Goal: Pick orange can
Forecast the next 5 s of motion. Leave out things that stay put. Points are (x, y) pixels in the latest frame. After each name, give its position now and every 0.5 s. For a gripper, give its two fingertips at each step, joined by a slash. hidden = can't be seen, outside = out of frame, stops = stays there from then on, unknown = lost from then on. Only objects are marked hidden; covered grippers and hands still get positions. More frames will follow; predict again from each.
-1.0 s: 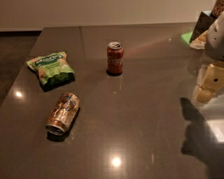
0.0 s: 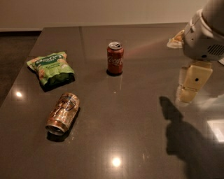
robot gripper: (169, 46)/(182, 105) (144, 51)/(168, 110) (113, 60)/(151, 117) (89, 70)/(131, 115) (75, 76)/(119, 115) (63, 82)/(109, 117) (53, 87)/(99, 121) (50, 93)/(94, 122) (48, 99)/(89, 124) (58, 106)/(79, 120) (59, 101)/(76, 114)

